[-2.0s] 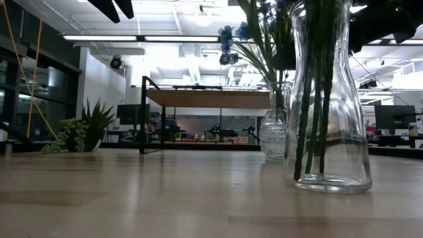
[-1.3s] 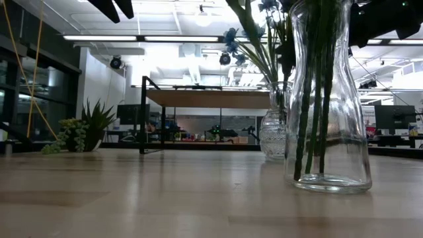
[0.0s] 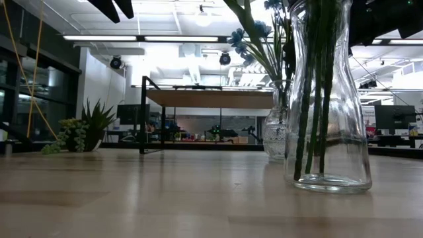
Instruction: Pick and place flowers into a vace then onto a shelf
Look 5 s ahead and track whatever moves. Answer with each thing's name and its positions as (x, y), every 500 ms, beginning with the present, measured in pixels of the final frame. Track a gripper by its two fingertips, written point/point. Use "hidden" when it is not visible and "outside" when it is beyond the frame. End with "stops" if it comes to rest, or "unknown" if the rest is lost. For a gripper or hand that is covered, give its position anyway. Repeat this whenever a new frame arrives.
robot's left gripper: (117, 23)/(133, 19) (117, 23)/(133, 19) (117, 24)/(132, 19) (117, 24)/(132, 19) (117, 24)/(132, 19) (118, 24)/(133, 19) (118, 23)/(133, 19) (118, 23)/(133, 18) (115, 25)/(131, 18) (135, 3)/outside (135, 29)/(150, 2)
robot's right gripper: (283, 50)/(282, 60) (282, 49)/(281, 59) (289, 46)/(289, 56) (289, 41)/(288, 57) (297, 32)/(293, 59) (308, 17)/(301, 46) outside/(320, 26) outside/(334, 9) outside outside outside

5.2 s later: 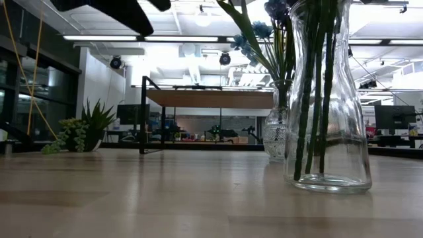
robot's left gripper: (150, 35)/(169, 7) (191, 25)/outside (230, 66)/(266, 38) (246, 69)/(287, 38) (251, 67)/(294, 32) (255, 65)/(322, 2) (246, 67)/outside (261, 79)/(337, 22) (273, 76)/(346, 25) (290, 78)/(362, 28) (302, 103)/(383, 59)

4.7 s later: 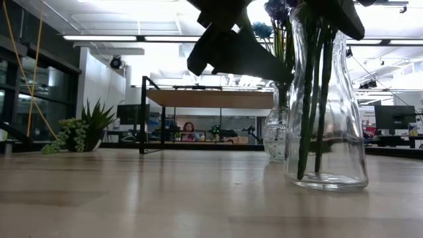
smooth clear glass vase: (325, 98) (325, 97) (331, 98) (339, 99) (338, 78) (336, 46) hidden hidden hidden hidden hidden
red flower bouquet: (317, 70) (318, 70) (318, 70) (319, 71) (317, 57) (313, 36) hidden hidden hidden hidden hidden
robot's left gripper: (289, 79)/(361, 30) (301, 103)/(381, 60) (310, 91)/(379, 51) (320, 85)/(363, 59) (318, 78)/(364, 49) outside outside outside outside outside outside

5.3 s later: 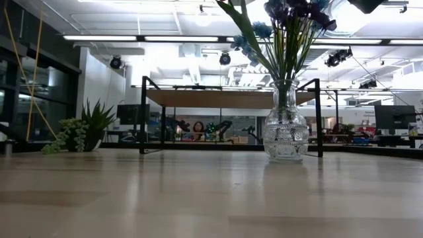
smooth clear glass vase: hidden (195, 0) (193, 3) (199, 28) (200, 52) (195, 60) (190, 63) (184, 67) stops
red flower bouquet: hidden (194, 0) (190, 2) (200, 12) (206, 25) (199, 29) (195, 32) (192, 34) stops
robot's left gripper: outside outside outside (200, 17)/(208, 10) (203, 47)/(211, 41) (199, 54)/(207, 48) (187, 60)/(194, 54) (189, 64)/(196, 58) (188, 66)/(196, 61) (189, 68)/(197, 62) (188, 70)/(197, 63)

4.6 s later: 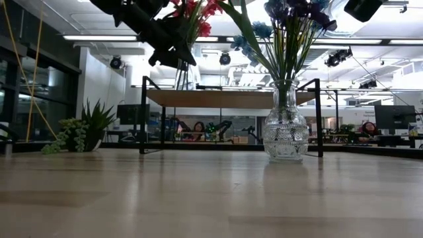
robot's left gripper: (189, 68)/(197, 62) (188, 71)/(197, 64) (187, 72)/(196, 65) (187, 72)/(197, 65) (186, 72)/(196, 65) (183, 74)/(199, 63) (183, 66)/(197, 56) (181, 49)/(194, 34) (174, 4)/outside outside outside

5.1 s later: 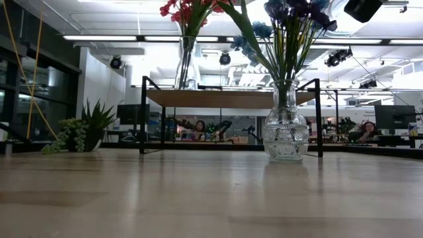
robot's right gripper: outside outside outside outside/(376, 13) (370, 48)/(362, 76) (345, 84)/(344, 100) (324, 79)/(327, 91) (317, 64)/(319, 79) (318, 75)/(319, 90) (324, 68)/(323, 95) (316, 64)/(318, 90)

